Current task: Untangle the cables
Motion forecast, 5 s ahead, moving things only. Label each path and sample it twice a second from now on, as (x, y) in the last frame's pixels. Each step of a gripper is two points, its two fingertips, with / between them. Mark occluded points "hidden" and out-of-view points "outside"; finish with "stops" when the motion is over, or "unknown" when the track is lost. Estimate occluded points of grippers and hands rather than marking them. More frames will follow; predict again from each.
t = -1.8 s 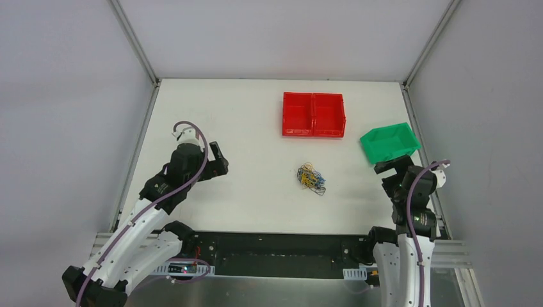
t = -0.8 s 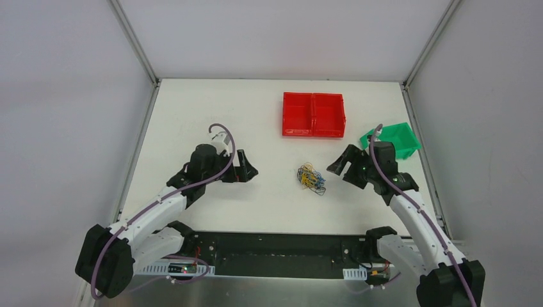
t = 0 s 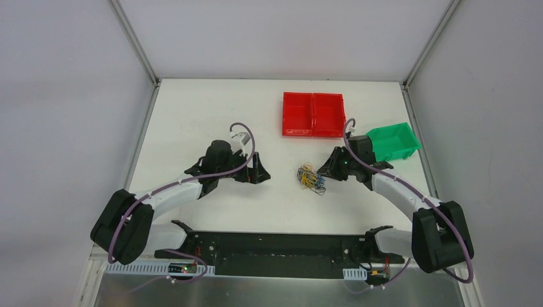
tangled cable bundle: (311, 179) (311, 179) (312, 179) (313, 179) (318, 179) (325, 180) (323, 179) (317, 177) (282, 188) stops
blue cable: (313, 180) (313, 180) (314, 180) (316, 180) (323, 179) (333, 178) (326, 175) (312, 170) (287, 187) stops
robot's left gripper: (254, 172)/(270, 175) (258, 171)/(273, 176) (276, 175)/(290, 180) (292, 167)/(306, 171) (299, 171)/(299, 171) (259, 164)/(259, 164) (243, 167)/(245, 167) (232, 163)/(253, 164) (233, 163)/(253, 164) (250, 168)/(269, 172) (260, 176)/(276, 181)
robot's right gripper: (318, 171)/(320, 173) (317, 173)/(317, 173) (325, 169)/(325, 169) (326, 172)/(326, 172) (329, 175)/(329, 175) (358, 171)/(358, 171) (348, 170)/(348, 170) (301, 153)/(301, 153) (306, 152)/(325, 156) (304, 168)/(321, 171) (293, 192)/(304, 192)

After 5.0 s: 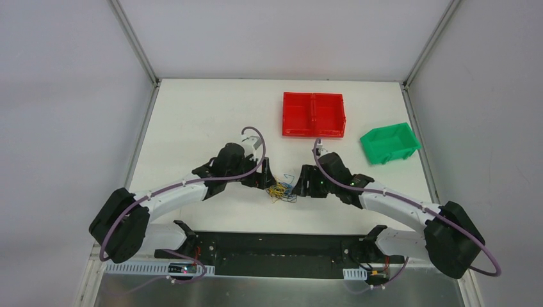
tangled cable bundle: (281, 189) (280, 189) (280, 189) (281, 189) (286, 187) (296, 181) (309, 179) (317, 183) (309, 184) stops
blue cable: (286, 187) (286, 187) (286, 187) (286, 187) (279, 183) (265, 177) (257, 173) (256, 176) (262, 181) stops
robot's left gripper: (260, 177)/(276, 181) (265, 175)/(277, 181) (270, 177)/(277, 180) (274, 181)/(278, 184) (273, 179)/(273, 179) (227, 162)/(227, 162) (205, 165)/(205, 165) (193, 169)/(193, 169) (224, 162)/(231, 160) (253, 165)/(269, 166) (286, 172)/(300, 177)
robot's right gripper: (292, 192)/(304, 192) (292, 194)/(292, 194) (292, 193)/(292, 193) (292, 193)/(292, 193) (295, 191)/(295, 191) (331, 174)/(331, 174) (359, 178)/(359, 178) (377, 181)/(377, 181) (340, 173)/(340, 173) (329, 171)/(340, 180) (334, 167)/(351, 179)

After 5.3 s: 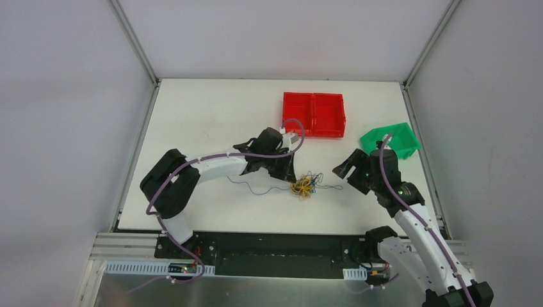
tangled cable bundle: (308, 185) (304, 186) (300, 187) (295, 183) (281, 172) (277, 174) (273, 178) (273, 178) (275, 179) stops
blue cable: (265, 183) (262, 184) (260, 186) (257, 184) (247, 178) (245, 180) (243, 185) stops
robot's left gripper: (295, 180)/(297, 181) (294, 175)/(294, 175) (292, 179)/(292, 179) (289, 178)/(289, 178) (240, 158)/(240, 158) (238, 163)/(238, 163) (258, 168)/(258, 168) (260, 169)/(260, 169) (262, 171)/(262, 171) (256, 171)/(264, 171) (258, 162)/(271, 166)
robot's right gripper: (334, 170)/(348, 180) (310, 185)/(321, 192) (314, 172)/(322, 177) (312, 180)/(312, 180) (353, 171)/(353, 171) (356, 167)/(363, 176) (305, 177)/(316, 180) (281, 172)/(293, 174) (276, 173)/(279, 173) (281, 168)/(281, 168) (283, 168)/(283, 168)

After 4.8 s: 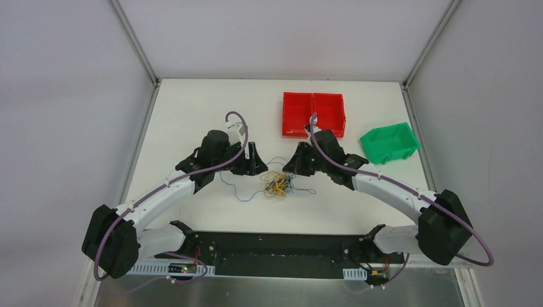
tangled cable bundle: (279, 181) (279, 180) (279, 180) (276, 180) (277, 178) (278, 175) (262, 165) (258, 165) (277, 175) (283, 174) (286, 169)
blue cable: (244, 187) (246, 187) (248, 187) (247, 190) (247, 189) (247, 186) (238, 179) (234, 179) (245, 186) (247, 186) (251, 183)
robot's left gripper: (255, 166)/(268, 167) (263, 161)/(276, 168) (272, 166)/(278, 170) (276, 166)/(277, 166) (278, 166)/(278, 166) (284, 165)/(284, 165) (258, 141)/(258, 141) (258, 148)/(258, 148) (280, 162)/(281, 162) (282, 158)/(282, 158) (290, 155)/(290, 155)
robot's right gripper: (284, 169)/(284, 169) (281, 163)/(281, 163) (281, 165)/(281, 165) (281, 163)/(296, 168) (293, 192)/(305, 188) (282, 185)/(289, 181) (296, 185)/(296, 185) (301, 177)/(318, 177) (286, 157)/(297, 173) (311, 153)/(315, 176) (299, 162)/(302, 185)

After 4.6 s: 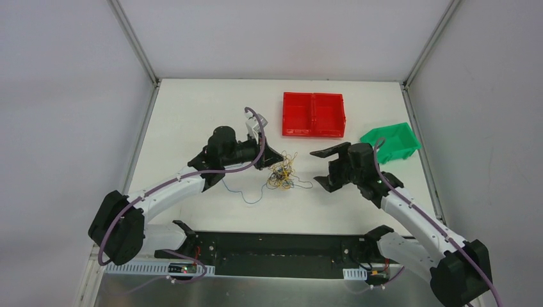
tangled cable bundle: (283, 174) (286, 168) (288, 162) (301, 170) (307, 173) (293, 172) (293, 172) (295, 172) (298, 170) (301, 169) (303, 168)
blue cable: (247, 187) (252, 182) (257, 177) (269, 177) stops
robot's left gripper: (284, 157)/(284, 157) (291, 153)/(292, 153) (267, 144)/(267, 144) (215, 154)/(215, 154) (204, 155)/(207, 153) (229, 152)/(243, 148) (244, 170)/(258, 169) (252, 177)/(266, 183) (260, 176)/(273, 182) (269, 174)/(278, 182) (283, 176)/(289, 185)
robot's right gripper: (311, 154)/(315, 177) (295, 163)/(298, 185) (307, 174)/(307, 174) (358, 168)/(358, 168) (369, 172)/(370, 173) (343, 158)/(352, 172) (299, 166)/(321, 173) (290, 175)/(312, 176) (302, 171)/(302, 171) (309, 160)/(309, 160) (308, 159)/(308, 159)

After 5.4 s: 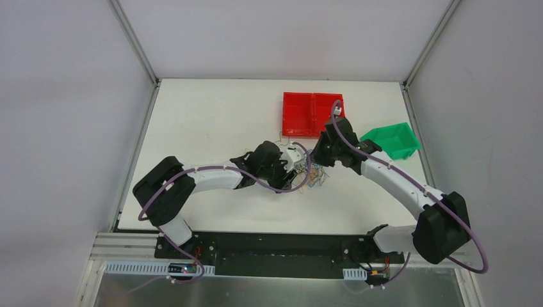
blue cable: (271, 176) (271, 178) (262, 174) (245, 165) (203, 174) (219, 167) (235, 151) (243, 138) (275, 124) (318, 111) (348, 125)
robot's left gripper: (287, 177)/(292, 187) (290, 177)/(294, 186) (285, 180)/(285, 180) (219, 148)/(219, 148) (190, 152)/(191, 152) (211, 144)/(211, 144) (228, 130)/(228, 130) (233, 109)/(233, 109) (273, 96)/(273, 96) (334, 80)/(334, 80) (373, 89)/(373, 89)
robot's right gripper: (308, 159)/(308, 159) (309, 158)/(309, 158) (324, 156)/(324, 156) (345, 162)/(345, 162) (348, 165)/(348, 165) (311, 169)/(326, 174) (323, 153)/(345, 163) (300, 173)/(322, 181) (316, 151)/(337, 162) (385, 150)/(403, 172) (412, 155)/(429, 180)

